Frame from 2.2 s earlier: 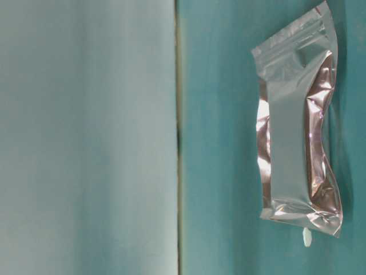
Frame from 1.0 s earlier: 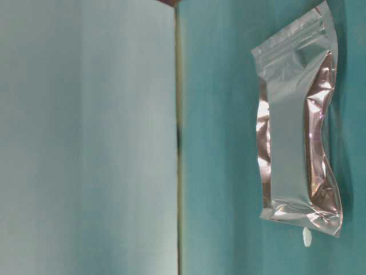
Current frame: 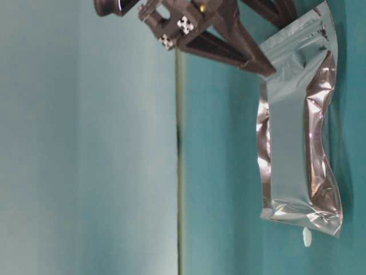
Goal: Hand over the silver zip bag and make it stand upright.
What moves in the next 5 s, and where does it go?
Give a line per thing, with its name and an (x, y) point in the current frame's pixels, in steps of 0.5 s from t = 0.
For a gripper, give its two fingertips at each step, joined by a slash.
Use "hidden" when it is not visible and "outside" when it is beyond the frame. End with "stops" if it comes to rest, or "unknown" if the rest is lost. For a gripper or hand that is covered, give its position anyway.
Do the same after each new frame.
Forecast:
silver zip bag: (297, 127) (298, 129) (277, 134) (228, 123) (208, 122) (194, 123) (193, 129) (199, 136) (202, 137) stops
left gripper: (273, 72)/(295, 34) (286, 78)/(294, 51) (249, 81)/(252, 76) (171, 103)/(172, 100) (147, 114)/(148, 112) (136, 122)/(136, 121) (138, 131)/(137, 129) (147, 139)/(146, 138) (154, 141)/(153, 140) (156, 141)/(155, 140) (158, 141)/(157, 140)
right gripper: outside outside outside outside outside outside outside outside (185, 217)/(176, 214) (213, 189)/(200, 189) (242, 160)/(223, 164)

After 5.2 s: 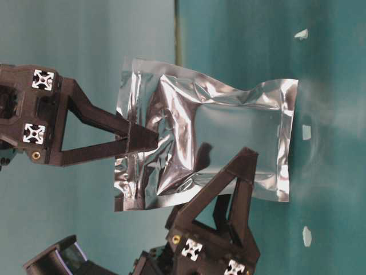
left gripper: (158, 141)/(157, 140) (158, 141)/(157, 140) (158, 142)/(157, 141) (158, 146)/(156, 143) (159, 151)/(153, 144) (160, 156)/(150, 144) (91, 164)/(80, 157) (23, 129)/(7, 138) outside (14, 39)/(5, 42) (13, 33)/(4, 37)
right gripper: (252, 150)/(232, 155) (268, 142)/(246, 146) (270, 132)/(252, 140) (268, 136)/(261, 140) (269, 137)/(263, 141) (270, 139)/(266, 142) (274, 141)/(270, 143) (275, 141)/(270, 143) (277, 141)/(272, 143) (281, 141)/(276, 143) (283, 140)/(277, 143)

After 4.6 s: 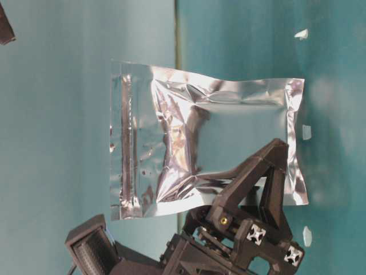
left gripper: (14, 39)/(5, 42) (13, 32)/(4, 35) (13, 25)/(3, 28) (15, 23)/(5, 27) (18, 22)/(8, 26) (21, 21)/(11, 25) (22, 21)/(12, 25) (20, 22)/(9, 26) (20, 22)/(10, 26) (24, 22)/(14, 26) (23, 21)/(13, 25)

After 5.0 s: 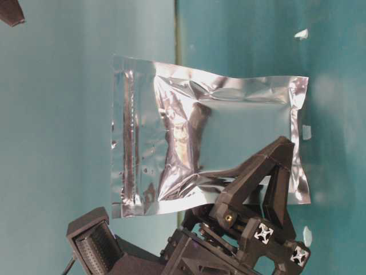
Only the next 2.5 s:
left gripper: (23, 21)/(13, 25) (28, 19)/(18, 23) (31, 18)/(21, 23) (35, 18)/(25, 22) (37, 17)/(27, 22) (40, 16)/(30, 21)

